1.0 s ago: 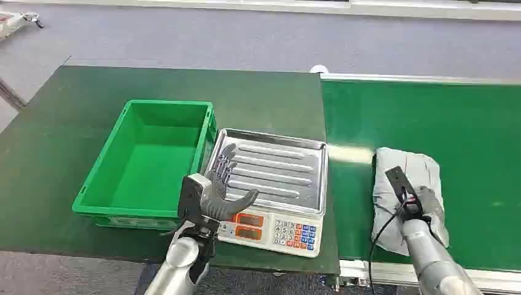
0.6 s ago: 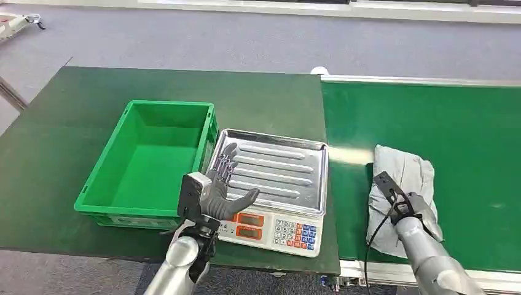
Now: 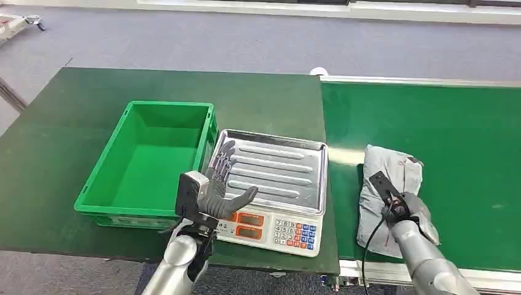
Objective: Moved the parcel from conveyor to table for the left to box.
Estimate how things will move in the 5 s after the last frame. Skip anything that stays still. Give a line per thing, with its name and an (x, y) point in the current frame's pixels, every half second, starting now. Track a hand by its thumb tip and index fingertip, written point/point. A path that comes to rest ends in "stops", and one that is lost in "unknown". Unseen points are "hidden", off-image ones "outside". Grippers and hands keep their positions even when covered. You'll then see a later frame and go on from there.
grey plastic mailer parcel: (395, 202) (384, 203) (378, 196) (374, 196) (371, 196) (366, 192) (358, 189) (355, 190) (377, 173) (370, 142) (303, 146)
left robot hand: (256, 187)/(234, 141) (253, 189)/(230, 141) (250, 192)/(226, 143) (245, 191)/(221, 143) (244, 191)/(221, 143) (246, 190)/(222, 141) (247, 189)/(222, 139) (246, 188)/(222, 138) (242, 192)/(219, 141) (237, 193)/(210, 143) (230, 188)/(201, 139)
right robot hand: (389, 205)/(403, 193) (383, 205)/(396, 193) (389, 156)/(403, 128) (365, 158)/(381, 113) (363, 174)/(385, 149) (372, 202)/(389, 189) (360, 203)/(374, 192) (354, 204)/(368, 195) (368, 186)/(391, 179) (360, 165)/(388, 156) (304, 171)/(324, 154)

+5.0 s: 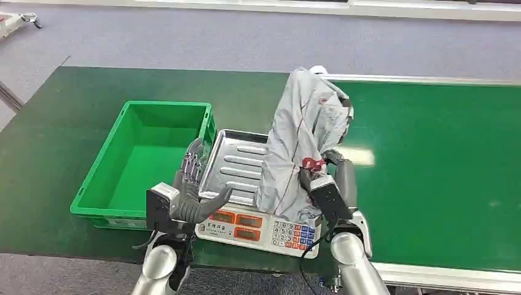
grey plastic mailer parcel: (303, 146) (282, 179) (282, 181) (284, 181) (289, 174) (284, 135) (227, 115) (148, 127) (136, 135) (138, 152) (138, 152)
white mailer parcel with red print: hidden hidden hidden (519, 153) (516, 158) (514, 162) (512, 165) (509, 169) (507, 173) (505, 178) (502, 182)
left robot hand: (230, 188)/(201, 139) (229, 187)/(195, 134) (250, 192)/(230, 133) (275, 191)/(295, 174) (282, 196)/(293, 187) (269, 163)/(286, 148) (220, 148)/(233, 130) (150, 157)/(156, 136) (152, 164)/(152, 130) (220, 161)/(199, 105) (240, 170)/(220, 119)
right robot hand: (304, 171)/(324, 154) (291, 177)/(303, 151) (327, 173)/(347, 143) (338, 166)/(356, 136) (341, 163)/(359, 133) (345, 172)/(362, 143) (351, 185)/(368, 156) (356, 194)/(375, 166) (351, 193)/(371, 164) (337, 182)/(361, 151) (303, 170)/(324, 136)

